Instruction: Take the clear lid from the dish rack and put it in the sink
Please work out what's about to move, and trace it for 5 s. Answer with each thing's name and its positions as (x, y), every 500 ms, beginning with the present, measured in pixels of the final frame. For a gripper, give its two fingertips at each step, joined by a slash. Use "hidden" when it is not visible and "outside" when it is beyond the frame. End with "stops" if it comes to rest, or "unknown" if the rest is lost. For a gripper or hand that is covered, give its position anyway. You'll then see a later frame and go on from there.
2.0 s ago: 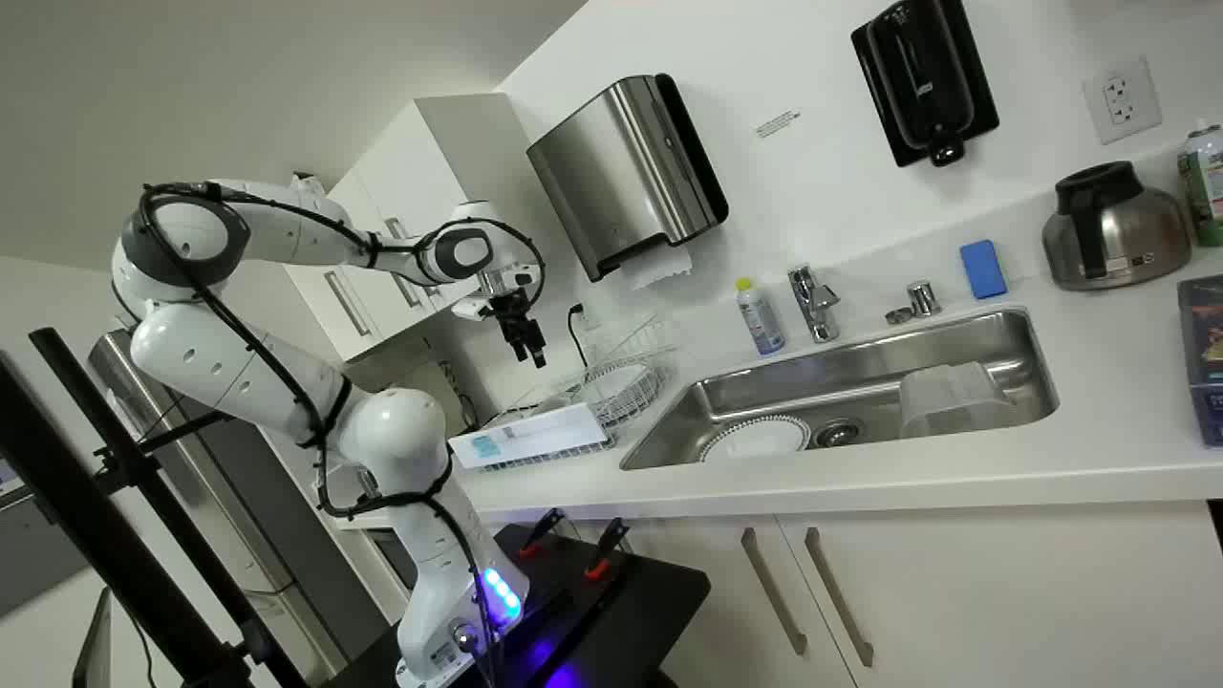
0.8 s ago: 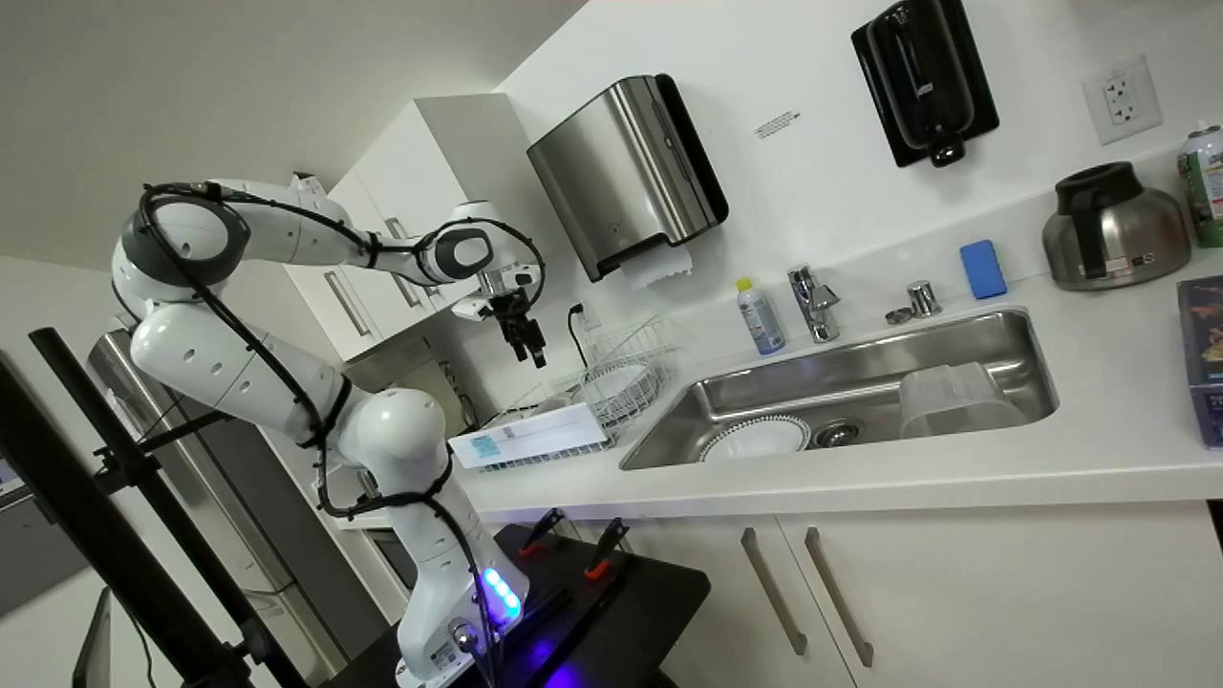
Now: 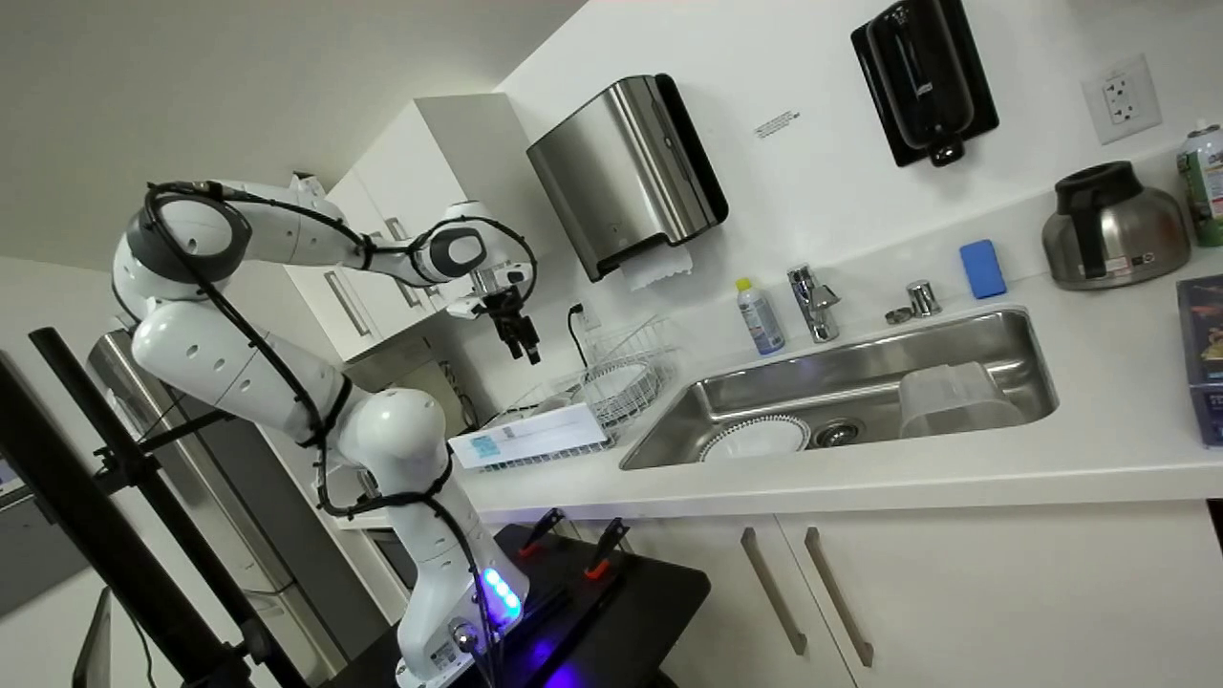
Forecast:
gripper: (537, 362)/(519, 358) (514, 360)/(505, 356) (513, 361)/(504, 358) (512, 362)/(503, 359) (521, 371)/(506, 367) (553, 393)/(531, 386) (555, 395)/(534, 388) (564, 398)/(540, 394) (570, 406)/(544, 403) (570, 415)/(543, 412) (571, 416)/(550, 414)

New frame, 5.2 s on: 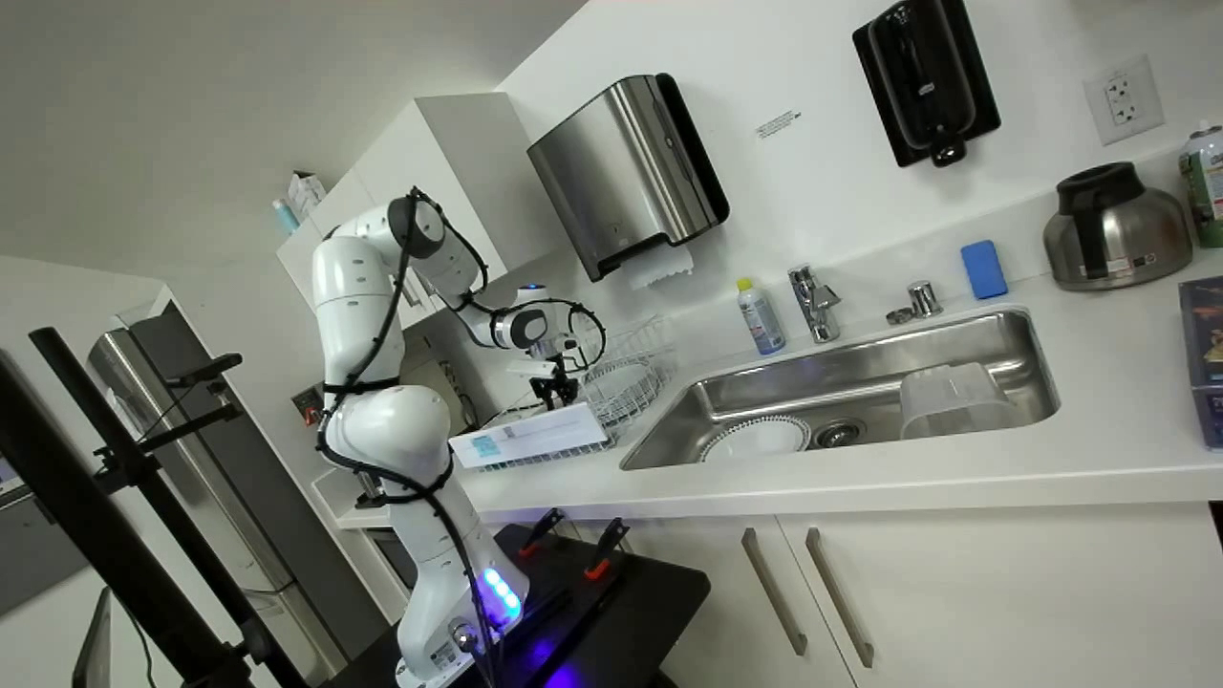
clear plastic lid: (562, 411) (560, 407) (558, 404) (555, 398) (550, 384) (553, 368) (558, 354) (565, 335) (581, 309) (611, 294) (646, 298)
gripper: (568, 412)/(553, 411) (562, 402)/(557, 401) (554, 397)/(552, 397) (546, 388)/(545, 387) (543, 358)/(542, 358) (545, 330)/(544, 330) (548, 316)/(548, 315) (548, 313)/(548, 312) (560, 272)/(559, 271) (594, 258)/(594, 258) (631, 271)/(630, 270)

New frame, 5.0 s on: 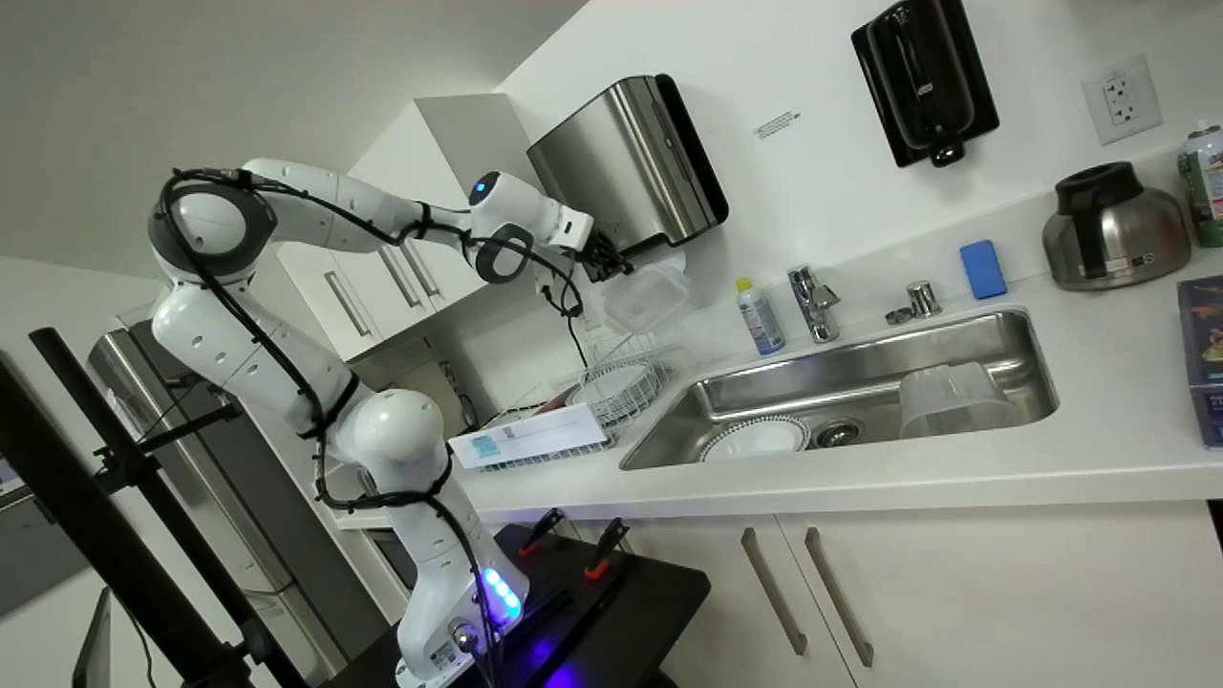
clear plastic lid: (646, 298) (661, 321) (676, 345) (689, 365) (694, 376) (717, 419) (740, 434) (749, 441) (756, 446) stops
gripper: (631, 271)/(630, 270) (657, 290)/(657, 288) (678, 322)/(678, 321) (683, 332)/(682, 330) (686, 341)/(685, 340) (717, 384)/(717, 383) (756, 396)/(755, 395) (778, 412)/(777, 411) (792, 435)/(785, 431) (802, 424)/(779, 416) (784, 389)/(760, 376)

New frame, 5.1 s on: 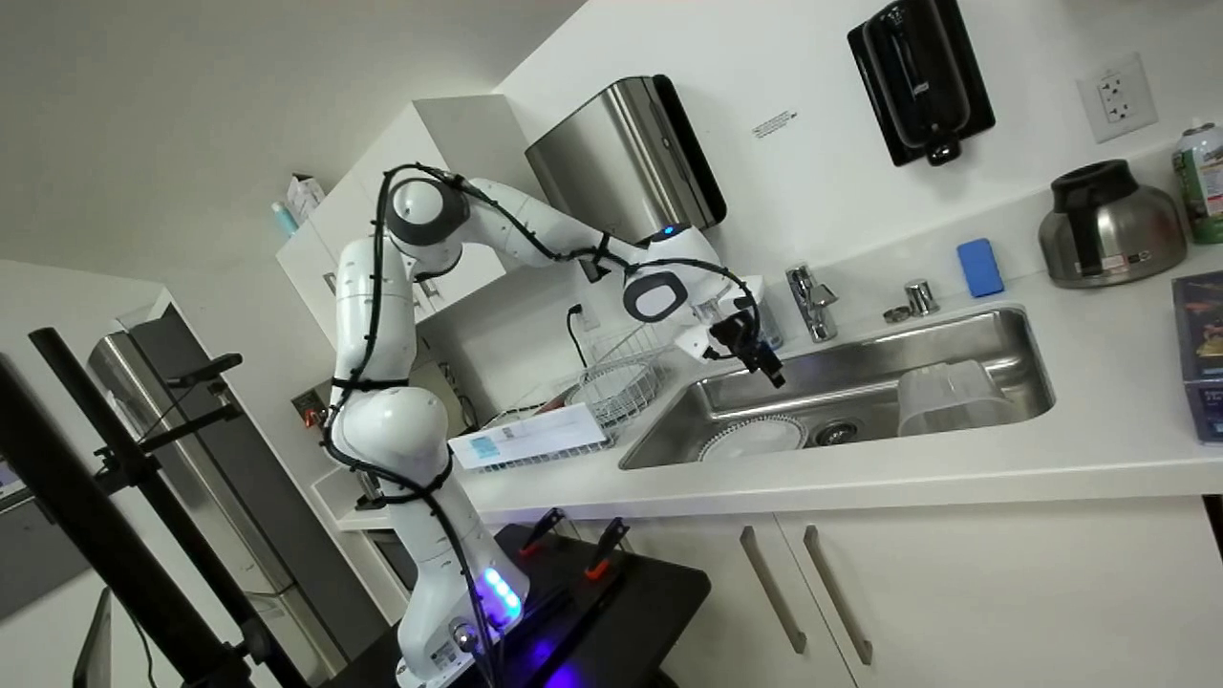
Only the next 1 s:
gripper: (780, 384)/(756, 371) (745, 338)/(722, 328) (715, 328)/(695, 318)

